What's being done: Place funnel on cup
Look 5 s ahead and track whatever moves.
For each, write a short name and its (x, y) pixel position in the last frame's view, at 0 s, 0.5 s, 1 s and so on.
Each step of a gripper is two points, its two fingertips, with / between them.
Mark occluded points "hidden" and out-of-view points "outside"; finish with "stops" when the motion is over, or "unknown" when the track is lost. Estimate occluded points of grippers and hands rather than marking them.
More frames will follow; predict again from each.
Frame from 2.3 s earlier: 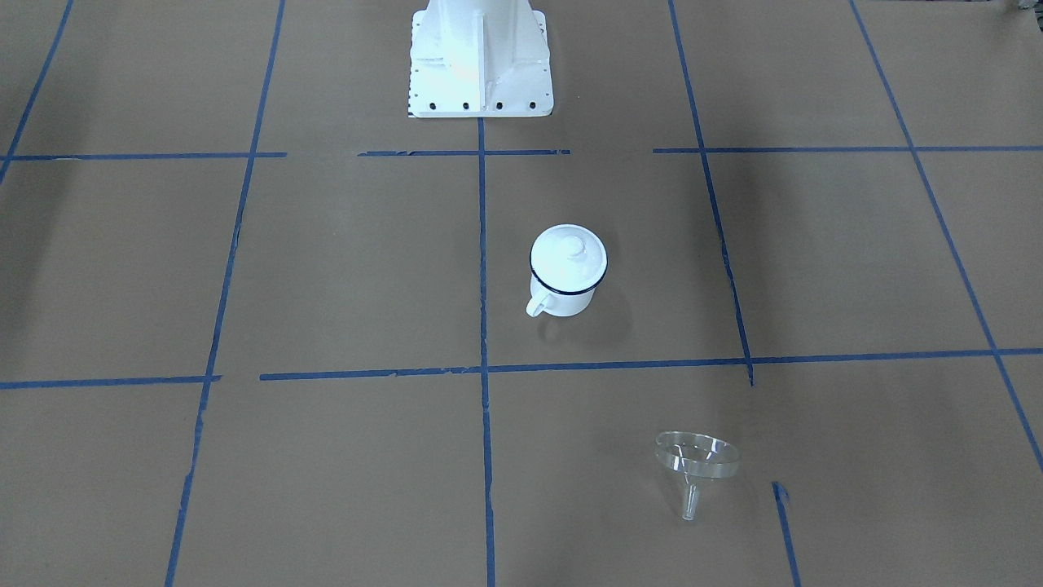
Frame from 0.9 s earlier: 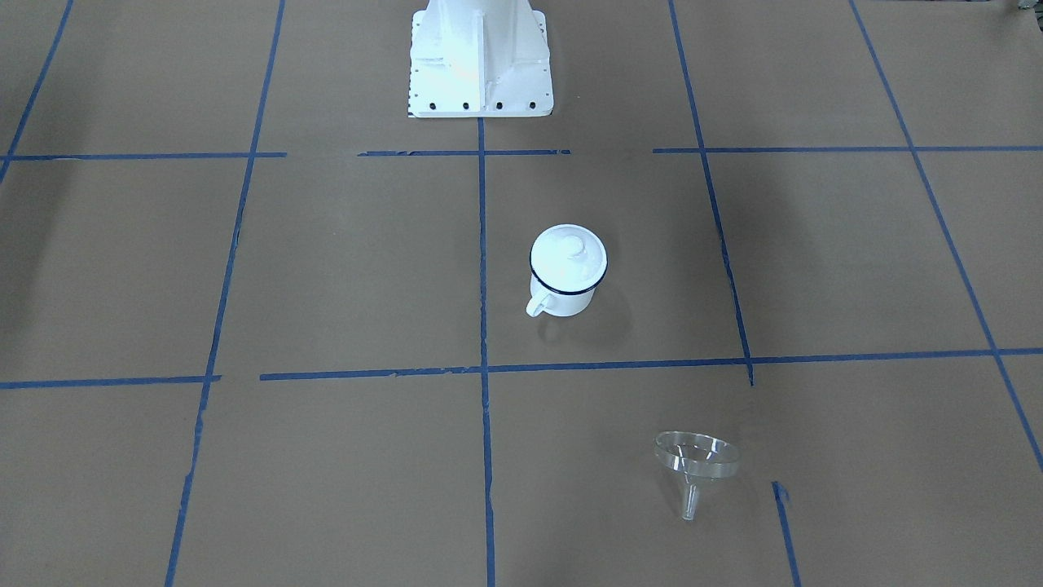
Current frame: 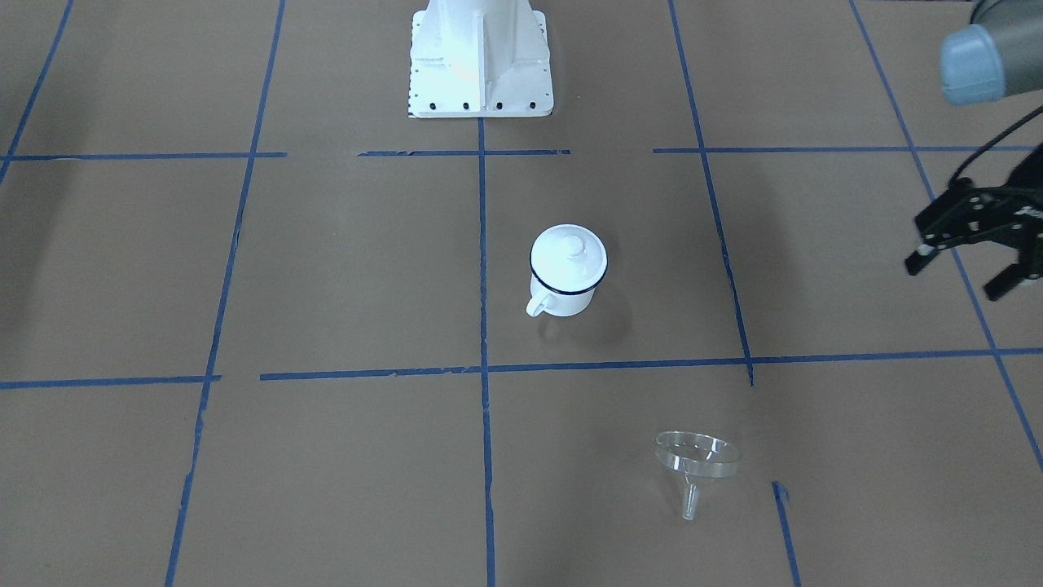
white round lid with knob: (569, 256) (569, 256) (569, 256) (569, 256) (569, 256) (569, 255) (578, 243) (586, 230) (615, 229) (651, 232) (660, 238)
robot's left gripper: (988, 296)/(912, 273) (735, 287)/(667, 288) (624, 252)/(562, 260) (610, 250)/(549, 258) (607, 251)/(548, 259) (596, 255)/(553, 261) (586, 251)/(564, 255) (595, 228)/(572, 230) (660, 197)/(635, 196) (684, 213)/(661, 212) (673, 250)/(652, 248)

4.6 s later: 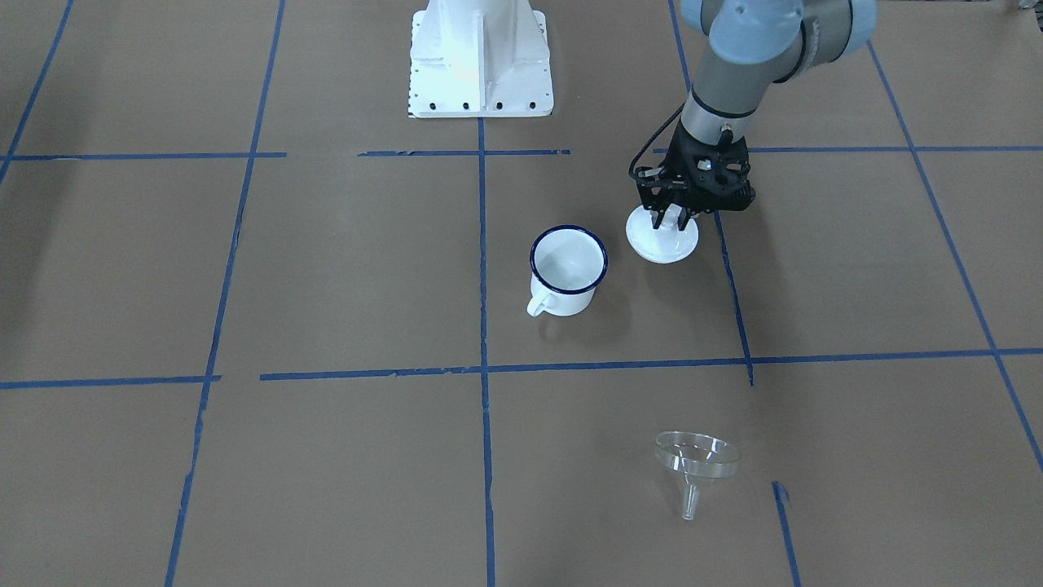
clear funnel: (696, 465) (696, 465) (696, 465) (696, 465) (696, 465) (696, 465) (696, 465) (696, 465) (693, 463) (674, 449) (657, 421)
robot's left gripper: (678, 230)/(657, 229) (671, 250)/(651, 249) (670, 251)/(650, 249) (690, 247)/(636, 244) (703, 293)/(659, 305) (694, 379)/(686, 406) (702, 421)/(710, 452) (715, 456)/(727, 485) (711, 472)/(715, 486) (699, 475)/(699, 476) (656, 422)/(656, 423)

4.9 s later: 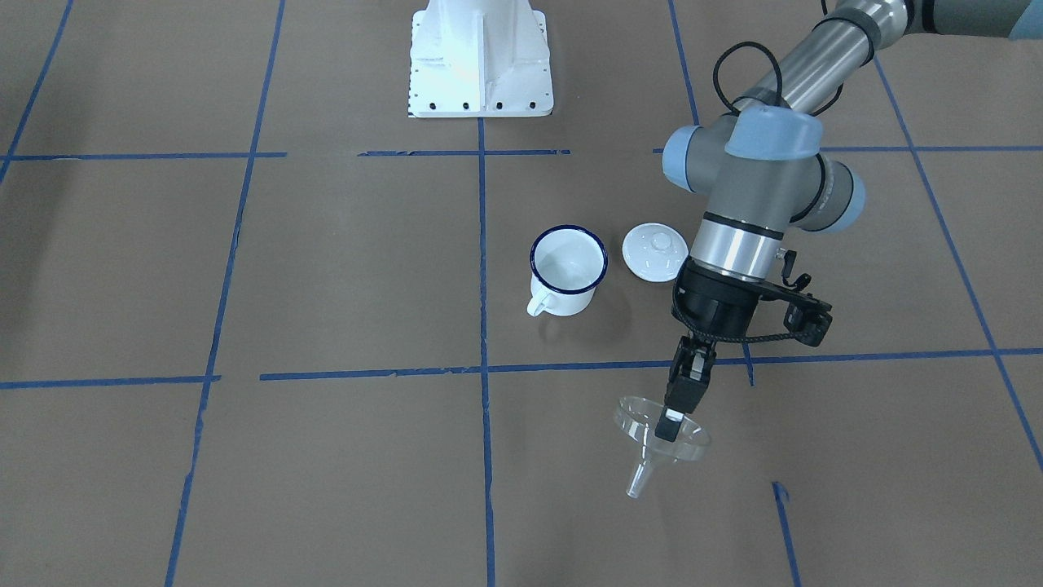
clear funnel: (658, 437) (644, 311) (624, 282) (603, 272) (582, 262) (570, 246) (570, 241) (570, 243) (569, 249) stops
robot's left gripper: (664, 436)/(664, 437) (628, 305)/(627, 306) (590, 240)/(588, 241) (559, 266)/(557, 266) (550, 263)/(548, 264) (535, 249)/(533, 250) (534, 250)/(533, 250) (536, 256)/(534, 257) (538, 264)/(537, 265) (564, 257)/(524, 268) (686, 244)/(615, 243)

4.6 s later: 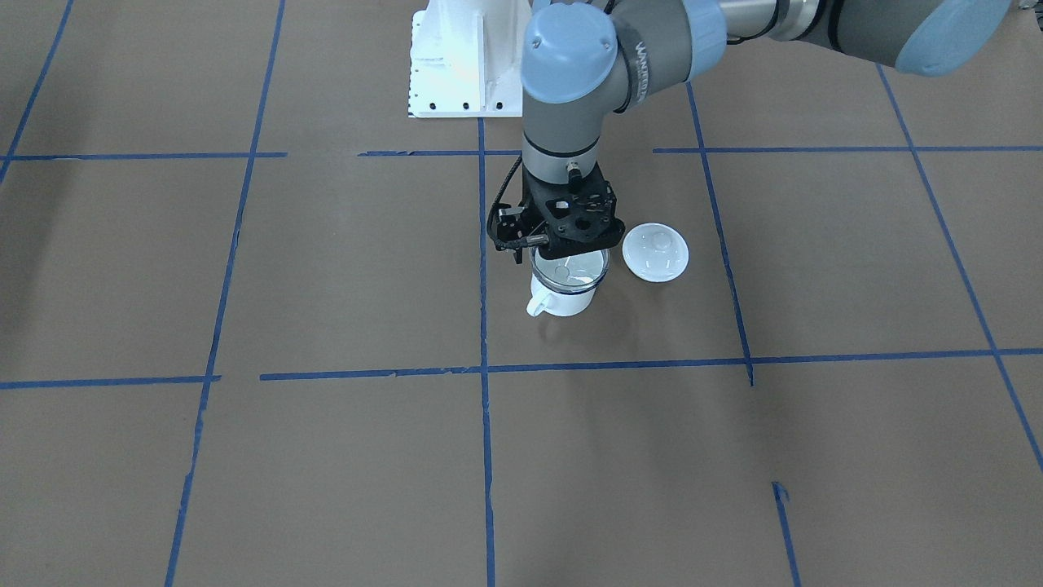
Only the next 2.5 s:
robot's left gripper: (583, 250)/(527, 261) (760, 250)/(685, 244) outside/(1000, 257) outside outside outside

